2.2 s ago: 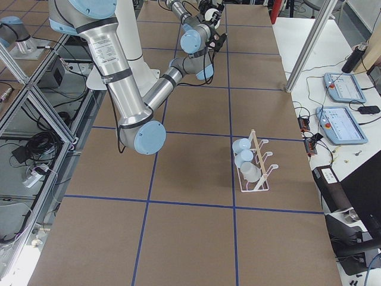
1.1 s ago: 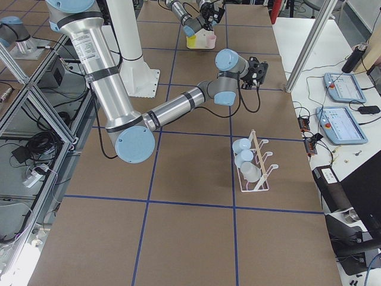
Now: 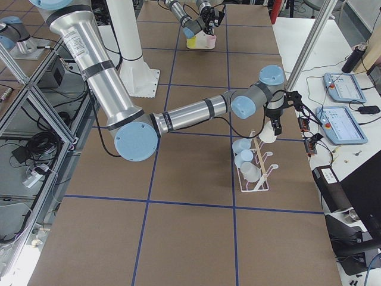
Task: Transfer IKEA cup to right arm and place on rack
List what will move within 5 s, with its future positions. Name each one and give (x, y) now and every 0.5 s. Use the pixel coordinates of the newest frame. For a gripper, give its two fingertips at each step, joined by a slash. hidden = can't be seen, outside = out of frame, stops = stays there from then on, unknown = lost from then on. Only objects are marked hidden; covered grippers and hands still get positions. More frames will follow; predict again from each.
white cup: (267, 133) (267, 135) (265, 138) (264, 141) (262, 144) stops
robot's left gripper: (212, 34)/(216, 26) (213, 34)/(217, 25) (213, 34)/(217, 25) (213, 34)/(217, 25) (213, 34)/(217, 25) (214, 32)/(218, 24) (215, 26)/(216, 20) (213, 21)/(213, 19) (204, 22)/(205, 23) (195, 27)/(195, 30) (191, 32)/(191, 35)
robot's right gripper: (273, 123)/(277, 134) (273, 125)/(276, 136) (271, 131)/(273, 141) (267, 133)/(270, 143) (266, 134)/(268, 145) (265, 130)/(269, 145) (265, 117)/(269, 132) (261, 112)/(263, 128) stops

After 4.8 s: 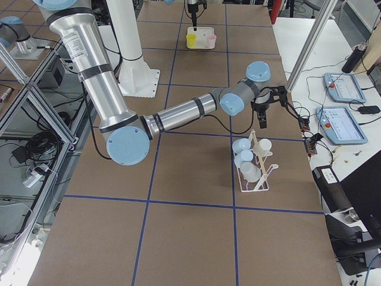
yellow cup: (191, 41) (191, 41) (191, 41) (194, 36) (198, 30) (202, 25) (206, 26) (210, 24) (213, 20) (216, 17) (214, 15)
robot's left gripper: (192, 30)/(192, 33) (191, 32)/(191, 36) (189, 36)/(189, 39) (189, 38)/(189, 38) (195, 28)/(195, 28) (204, 23)/(204, 23) (206, 28)/(206, 28) (210, 26)/(210, 26) (215, 21)/(215, 21) (211, 22)/(212, 21) (209, 18)/(209, 17)
robot's right gripper: (259, 112)/(262, 127) (259, 112)/(261, 128) (257, 113)/(260, 129) (255, 113)/(258, 129) (255, 113)/(258, 129) (251, 97)/(251, 113) (242, 72)/(237, 89) (236, 48)/(228, 65) (225, 27)/(217, 45) (219, 6)/(210, 24) (217, 3)/(208, 20)

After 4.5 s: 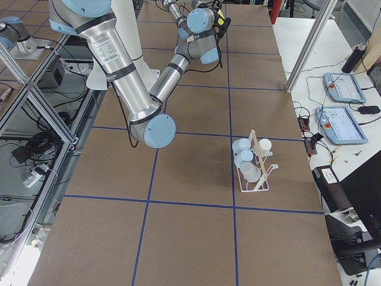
yellow cup: (216, 17) (214, 15) (211, 14) (209, 12) (209, 12) (208, 12) (210, 14) (214, 20) (218, 25) (246, 60) (265, 93)
robot's left gripper: (211, 22)/(212, 21) (209, 18)/(209, 17) (206, 19)/(206, 18) (204, 19)/(205, 18) (204, 18)/(204, 18) (204, 18)/(205, 18) (202, 21)/(207, 14) (199, 24)/(210, 9) (200, 25)/(211, 10) (202, 28)/(212, 13) (204, 32)/(213, 17)
robot's right gripper: (219, 6)/(210, 24) (217, 3)/(208, 20) (216, 4)/(207, 21) (215, 5)/(206, 22) (215, 6)/(207, 23) (215, 9)/(208, 21) (214, 8)/(208, 20) (218, 13)/(211, 25) (230, 27)/(223, 39) (253, 57)/(249, 70) (276, 89)/(277, 101)

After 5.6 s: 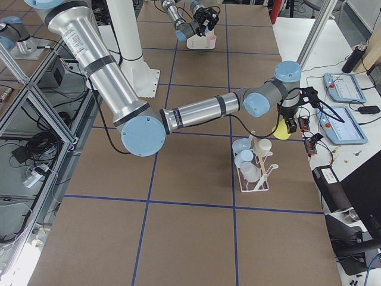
yellow cup: (282, 130) (278, 143) (275, 149) (274, 150) (271, 152) (269, 153) (267, 154) (265, 156) (264, 159) (266, 158) (268, 157)
robot's right gripper: (285, 125)/(289, 137) (282, 137)/(286, 149) (280, 140)/(284, 152) (277, 142)/(281, 154) (274, 144)/(277, 156) (272, 145)/(276, 157) (271, 145)/(275, 157) (268, 147)/(271, 159) (267, 149)/(270, 160) (268, 144)/(273, 159) (271, 126)/(277, 142)

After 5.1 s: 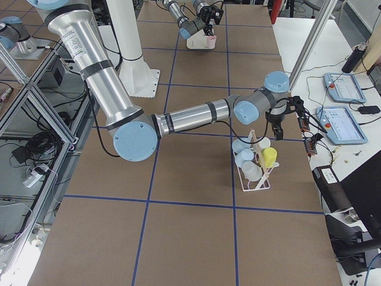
pink cup: (211, 41) (211, 41) (211, 41) (211, 41) (211, 41) (211, 39) (210, 36) (210, 33) (213, 29) (216, 27) hidden
robot's left gripper: (212, 34)/(218, 19) (220, 34)/(221, 25) (227, 23)/(226, 22) (225, 20)/(225, 25) (215, 28)/(214, 34) (209, 31)/(208, 37) (208, 35)/(208, 38) (207, 33)/(207, 33) (212, 23)/(212, 23) (214, 31)/(214, 31) (210, 36)/(210, 36)
robot's right gripper: (271, 123)/(277, 139) (261, 107)/(262, 124) (251, 107)/(251, 123) (248, 111)/(249, 127) (249, 110)/(249, 126) (249, 110)/(249, 126) (249, 110)/(249, 126) (250, 108)/(250, 123) (250, 98)/(250, 114) (241, 76)/(238, 93) (233, 51)/(227, 69)

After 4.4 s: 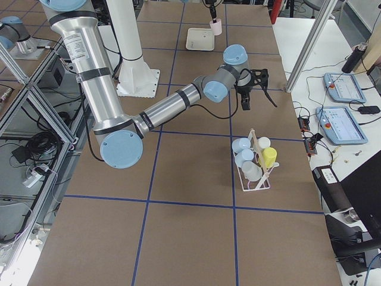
pink cup: (216, 27) hidden hidden hidden hidden (217, 12) (216, 12) (216, 11) stops
robot's left gripper: (215, 27)/(215, 27) (211, 35)/(211, 35) (209, 31)/(210, 31) (211, 20)/(211, 19) (210, 14)/(210, 13) (211, 14)/(211, 13) (210, 14)/(211, 13) (210, 15)/(210, 14) (209, 17)/(209, 16) stops
robot's right gripper: (244, 83)/(242, 100) (236, 58)/(230, 76) (228, 36)/(221, 53) (224, 17)/(216, 36) (223, 8)/(214, 27) (222, 5)/(214, 23) (222, 4)/(213, 23) stops

